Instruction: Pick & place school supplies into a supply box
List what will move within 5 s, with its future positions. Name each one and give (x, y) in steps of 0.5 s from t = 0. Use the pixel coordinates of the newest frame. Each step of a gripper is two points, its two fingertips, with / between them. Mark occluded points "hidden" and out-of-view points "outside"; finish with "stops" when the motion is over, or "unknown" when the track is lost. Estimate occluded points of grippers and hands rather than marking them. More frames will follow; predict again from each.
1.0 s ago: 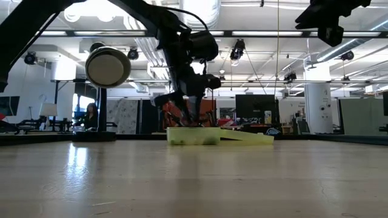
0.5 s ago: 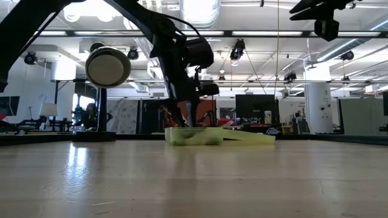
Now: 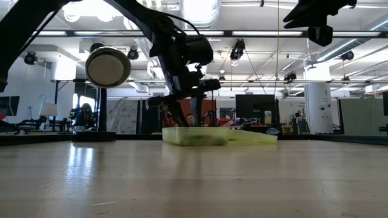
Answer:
robot's left gripper: (196, 125)/(186, 128) (203, 76)/(200, 79) (188, 32)/(188, 32) outside outside outside outside (87, 9)/(87, 9) (100, 29)/(100, 29) (105, 67)/(105, 67) (105, 69)/(105, 69)
robot's right gripper: (283, 23)/(284, 28) (272, 11)/(273, 15) (232, 7)/(232, 11) outside outside outside outside outside (309, 14)/(309, 14) (295, 62)/(295, 62) (294, 68)/(294, 68)

